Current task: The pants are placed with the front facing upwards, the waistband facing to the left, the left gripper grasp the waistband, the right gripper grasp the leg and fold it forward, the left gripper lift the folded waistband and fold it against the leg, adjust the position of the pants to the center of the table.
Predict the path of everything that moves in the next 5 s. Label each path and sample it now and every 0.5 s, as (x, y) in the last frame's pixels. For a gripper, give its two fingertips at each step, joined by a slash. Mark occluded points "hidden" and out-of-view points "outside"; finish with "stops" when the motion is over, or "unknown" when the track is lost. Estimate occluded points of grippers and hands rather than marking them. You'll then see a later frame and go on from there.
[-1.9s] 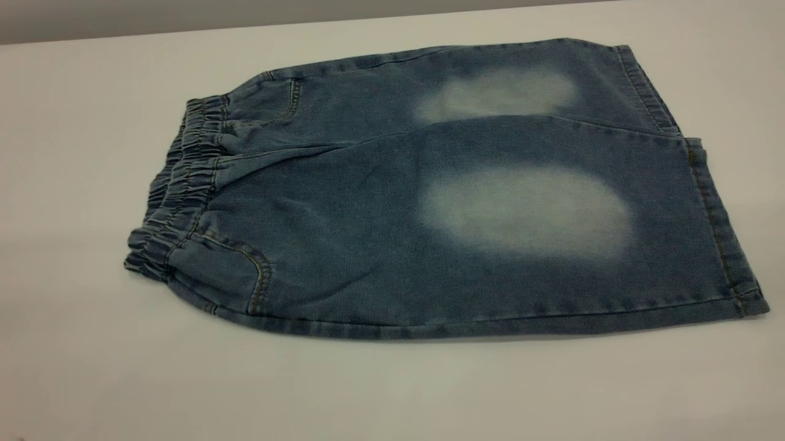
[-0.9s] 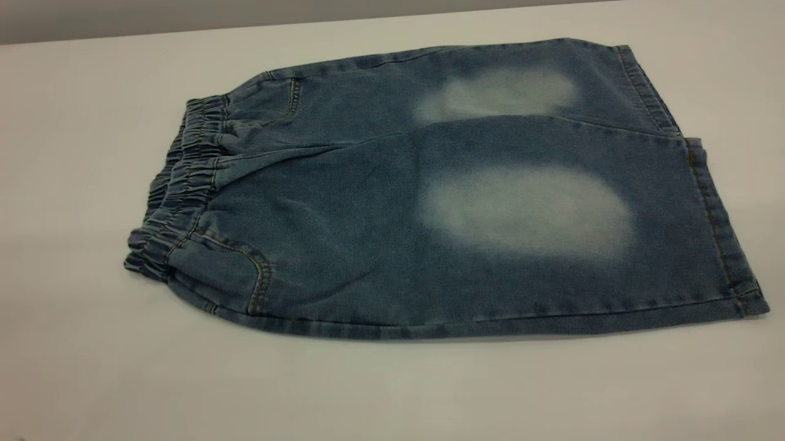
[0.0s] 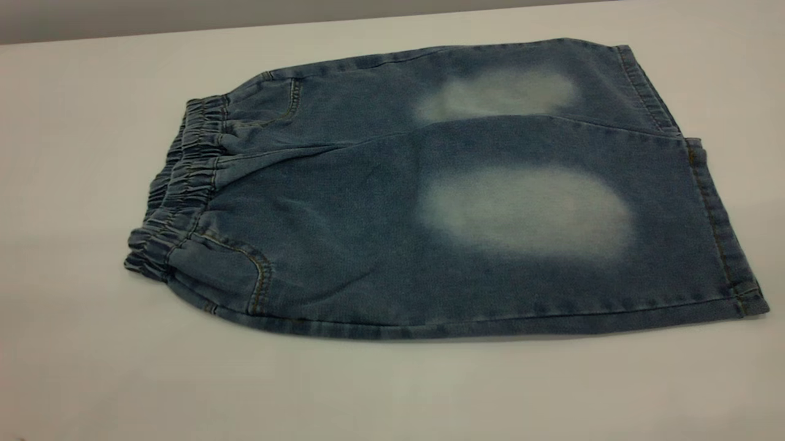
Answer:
robot's left gripper: outside outside outside outside/(14, 103) (68, 195)/(118, 182) (106, 229)/(154, 216) (145, 220)/(191, 209) (154, 264)/(199, 253) (185, 238)/(192, 236) stops
robot's right gripper: outside outside outside outside (741, 69)/outside (736, 67)/outside (736, 68)/outside (736, 69)/outside (735, 73)/outside (724, 143)/outside (696, 261)/(755, 266)

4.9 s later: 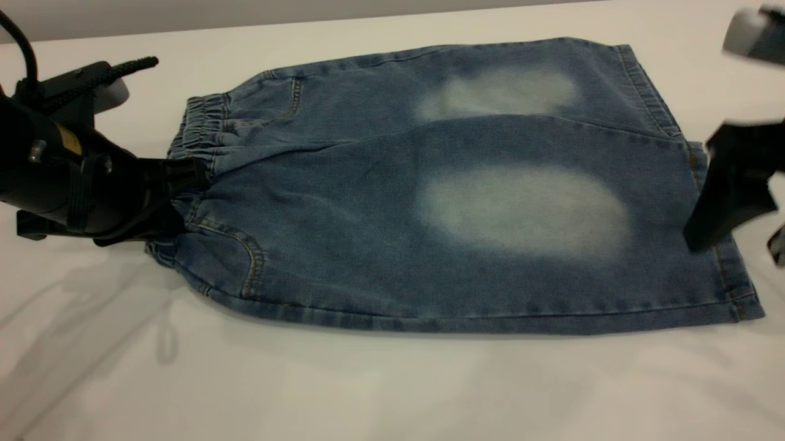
blue denim pants: (451, 195) (451, 195) (450, 194) (448, 192) (441, 180) (431, 156) (420, 132) (417, 110) (422, 93) (425, 80) (429, 74)
robot's left gripper: (187, 234)/(193, 232) (187, 234)/(193, 232) (187, 234)/(193, 232) (187, 233)/(193, 231) (184, 197)/(189, 195) (178, 162)/(183, 161) (198, 90)/(203, 88) (223, 22)/(227, 20) outside outside outside
robot's right gripper: (699, 243)/(758, 249) (698, 303)/(756, 305) (703, 312)/(744, 314) (711, 311)/(721, 311) (707, 251)/(708, 252) (698, 141)/(699, 141) (678, 62)/(680, 62) outside (652, 22)/(654, 22) (633, 8)/(635, 8) (606, 24)/(607, 24)

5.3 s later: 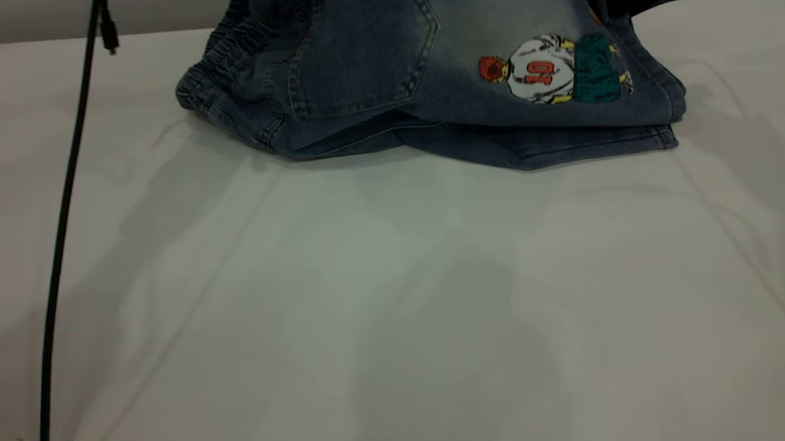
blue denim pants: (432, 72) (426, 71) (416, 76) (408, 80) (408, 80) (408, 80) (410, 80) (412, 81) (414, 84) (420, 85) (432, 93)
robot's left gripper: outside (248, 1)/(252, 1) (234, 5)/(257, 7) outside (132, 43)/(185, 40) (139, 88)/(189, 84) (174, 110)/(219, 100) (212, 98)/(221, 96) (194, 35)/(199, 35) (199, 27)/(204, 28) outside
robot's right gripper: (594, 17)/(596, 17) (604, 21)/(606, 21) (597, 21)/(630, 22) (589, 22)/(627, 25) (543, 13)/(579, 16) (526, 18)/(561, 20) (525, 21)/(561, 22) (523, 19)/(558, 22) (479, 8)/(515, 11) (390, 56)/(425, 61) (385, 115)/(418, 119)

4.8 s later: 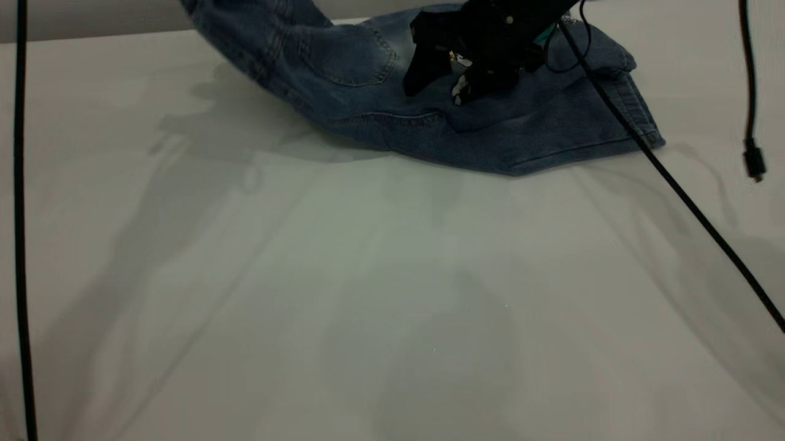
blue denim pants: (428, 83) (437, 107) (437, 108) (438, 108) (452, 110) (467, 113) (474, 114) (480, 115) (486, 117) stops
robot's right gripper: (395, 105)/(428, 109) (352, 133)/(386, 137) (387, 45)/(421, 48) (562, 53)/(598, 40) (516, 101)/(551, 97) (515, 105)/(550, 101) (528, 68)/(563, 61) outside outside outside outside

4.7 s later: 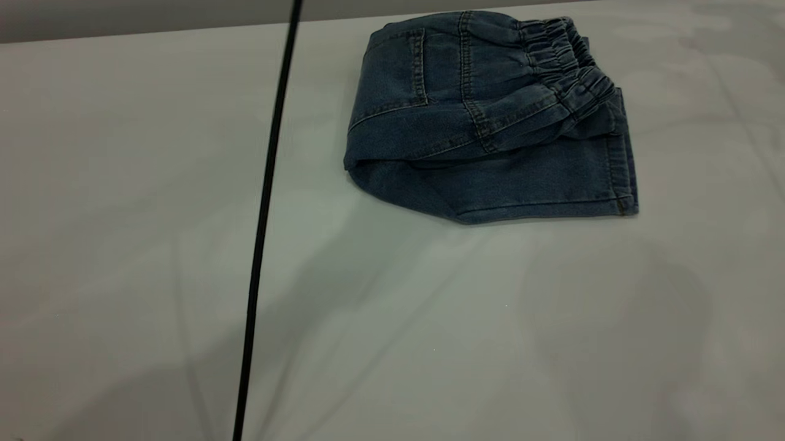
blue denim pants: (489, 120) (489, 120) (489, 121) (489, 123) (487, 131) (480, 149) (476, 158) stops
robot's left gripper: outside outside/(512, 9) (476, 47)/(517, 68) (468, 87)/(502, 113) (459, 122)/(499, 141) (444, 145)/(487, 162) (470, 13)/(514, 35) outside outside outside outside

